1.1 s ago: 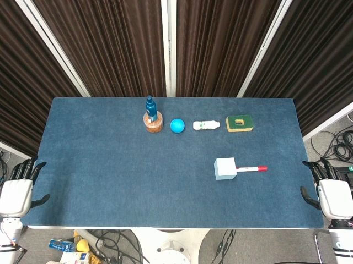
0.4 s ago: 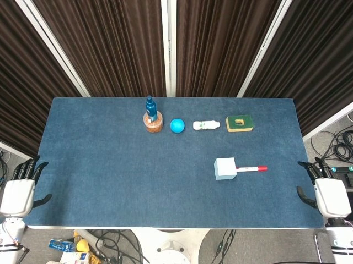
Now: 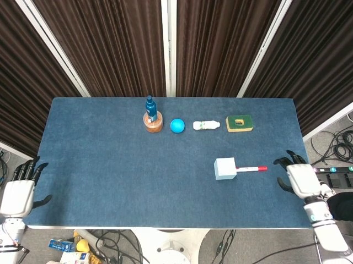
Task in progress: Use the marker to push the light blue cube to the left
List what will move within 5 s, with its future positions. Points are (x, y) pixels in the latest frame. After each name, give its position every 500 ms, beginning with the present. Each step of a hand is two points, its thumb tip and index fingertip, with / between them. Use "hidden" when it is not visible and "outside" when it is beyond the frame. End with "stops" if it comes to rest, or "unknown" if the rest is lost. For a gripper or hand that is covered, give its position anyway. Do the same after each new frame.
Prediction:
light blue cube: (225, 168) (225, 168) (225, 168) (225, 168) (225, 168) (225, 168) (225, 168) (194, 172) (181, 177) (173, 178) (158, 175)
white marker with red cap: (251, 169) (251, 169) (251, 169) (251, 169) (251, 169) (252, 168) (253, 168) (219, 168) (210, 174) (201, 178) (184, 176)
left robot hand: (51, 196)/(48, 163) (50, 197)/(46, 165) (50, 197)/(45, 165) (49, 198)/(45, 165) (48, 198)/(44, 166) (47, 198)/(42, 166) (49, 197)/(44, 164) (47, 198)/(41, 166) stops
right robot hand: (278, 178)/(274, 163) (260, 174)/(256, 163) (253, 173)/(250, 165) (251, 171)/(248, 165) (251, 171)/(248, 164) (252, 171)/(249, 164) (255, 170)/(253, 164) (222, 171)/(218, 164) (214, 177)/(210, 169) (205, 181)/(200, 173) (187, 178)/(182, 171)

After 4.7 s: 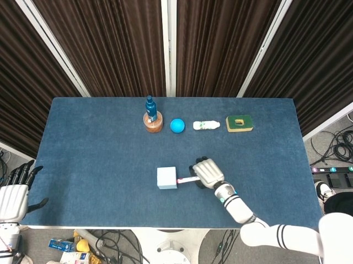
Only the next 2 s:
light blue cube: (167, 178) (152, 172) (144, 169) stops
white marker with red cap: (193, 179) (178, 174) (181, 168) (201, 166) (204, 168)
right robot hand: (196, 182)/(191, 174) (180, 176)/(176, 169) (183, 171)/(179, 163) (211, 167)/(206, 152) (225, 166)/(218, 141)

